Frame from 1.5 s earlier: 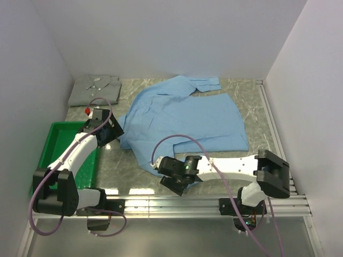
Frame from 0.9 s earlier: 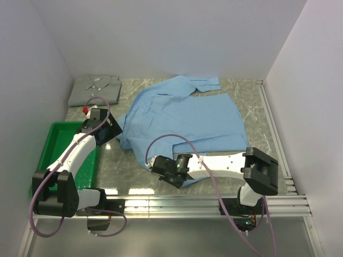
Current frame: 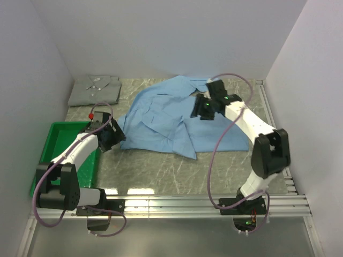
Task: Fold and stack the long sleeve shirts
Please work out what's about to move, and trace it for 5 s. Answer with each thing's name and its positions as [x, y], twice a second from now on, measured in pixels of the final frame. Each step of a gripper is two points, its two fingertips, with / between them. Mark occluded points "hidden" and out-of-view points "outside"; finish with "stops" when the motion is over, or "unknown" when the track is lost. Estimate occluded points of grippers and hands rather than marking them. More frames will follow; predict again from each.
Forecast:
robot's left gripper: [111, 148]/[124, 140] [118, 154]/[129, 144] [120, 151]/[126, 143] [121, 151]/[126, 145] [124, 148]/[124, 148] [122, 155]/[122, 155] [115, 156]/[122, 147] [133, 151]/[139, 145] [129, 155]/[137, 148] [114, 122]/[130, 113] [108, 121]/[126, 115]
robot's right gripper: [191, 116]/[200, 118] [217, 136]/[224, 141] [223, 137]/[229, 143] [225, 139]/[231, 144] [228, 141]/[232, 147] [229, 140]/[232, 145] [231, 135]/[236, 141] [229, 139]/[233, 144] [231, 141]/[235, 146] [188, 142]/[196, 139] [179, 159]/[185, 152]

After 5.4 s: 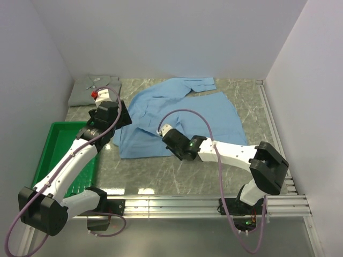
robot's right gripper: [182, 150]/[182, 150] [192, 129]/[199, 128] [197, 122]/[206, 122] [192, 132]/[201, 134] [199, 135]/[202, 135] [203, 130]/[203, 130] [208, 102]/[208, 102] [196, 82]/[196, 82] [185, 75]/[185, 75] [203, 102]/[203, 102] [219, 116]/[219, 116]

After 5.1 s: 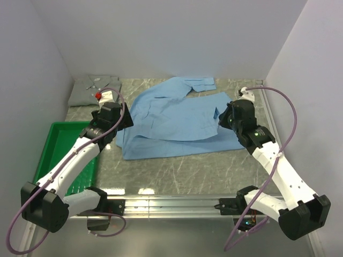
robot's left gripper: [109, 124]/[128, 119] [110, 125]/[128, 120] [109, 126]/[128, 121] [109, 126]/[128, 121] [110, 126]/[129, 121] [123, 133]/[139, 127] [144, 136]/[152, 132] [141, 144]/[146, 140] [140, 144]/[145, 140] [138, 144]/[143, 140] [135, 147]/[139, 142]
robot's right gripper: [221, 116]/[221, 116] [223, 114]/[223, 114] [230, 125]/[230, 125] [238, 132]/[238, 132] [236, 135]/[236, 135] [232, 126]/[240, 131] [226, 119]/[234, 124] [228, 130]/[233, 136] [167, 121]/[172, 124] [151, 135]/[156, 138] [179, 118]/[183, 123]

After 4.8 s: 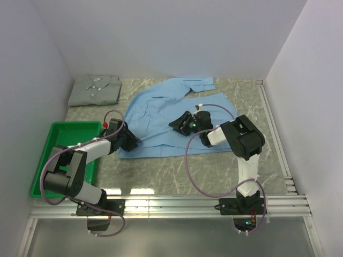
light blue long sleeve shirt: [177, 122] [175, 123] [174, 124] [173, 126] [172, 126] [171, 126] [171, 126] [171, 127] [172, 130] [173, 137] [174, 140]
robot's left gripper: [136, 146]/[140, 141] [134, 148]/[139, 143] [132, 151]/[137, 145] [130, 152]/[135, 146] [126, 154]/[134, 145] [129, 146]/[135, 140] [124, 155]/[131, 148] [125, 138]/[139, 128] [131, 149]/[147, 143] [134, 157]/[149, 151] [127, 140]/[142, 133]
robot's right gripper: [170, 124]/[174, 128] [180, 116]/[185, 120] [139, 134]/[144, 136] [158, 126]/[162, 128] [183, 114]/[188, 117] [204, 133]/[207, 135] [228, 143]/[231, 146] [205, 125]/[213, 127] [196, 145]/[204, 145] [201, 158]/[210, 159] [211, 140]/[219, 142]

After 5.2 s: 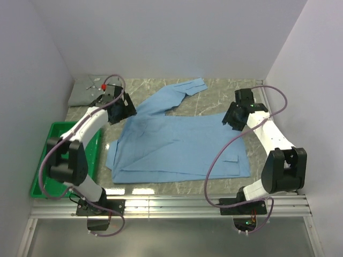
robot's left gripper: [120, 121]/[135, 114] [126, 115]/[137, 113] [130, 115]/[135, 114] [129, 115]/[129, 115] [130, 115]/[130, 115] [129, 115]/[129, 115] [128, 115]/[128, 115] [124, 111]/[124, 111] [122, 119]/[122, 119] [122, 131]/[122, 131] [120, 141]/[124, 139]
robot's right gripper: [224, 124]/[232, 128] [231, 118]/[237, 122] [231, 111]/[237, 113] [228, 109]/[235, 110] [218, 113]/[225, 112] [221, 113]/[221, 113] [223, 111]/[223, 111] [226, 108]/[226, 108] [227, 116]/[227, 116] [228, 129]/[228, 129] [229, 132]/[231, 133]

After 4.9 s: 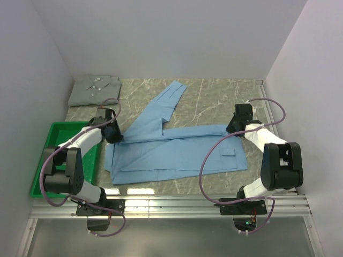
light blue long sleeve shirt: [170, 145] [170, 145] [170, 145] [171, 147] [171, 147] [171, 147] [171, 147] [172, 147] [173, 150] [175, 154] [176, 155]
robot's left gripper: [121, 140]/[123, 140] [117, 138]/[127, 133] [116, 138]/[126, 133] [114, 136]/[124, 132] [118, 136]/[127, 131] [132, 114]/[145, 111] [143, 110]/[153, 109] [151, 110]/[151, 110] [149, 112]/[149, 112] [153, 154]/[153, 154] [144, 153]/[156, 153]
robot's right gripper: [229, 131]/[230, 131] [229, 125]/[234, 128] [223, 134]/[226, 136] [224, 141]/[227, 142] [215, 131]/[220, 133] [202, 131]/[212, 133] [202, 133]/[212, 134] [202, 134]/[212, 136] [202, 134]/[212, 135] stops

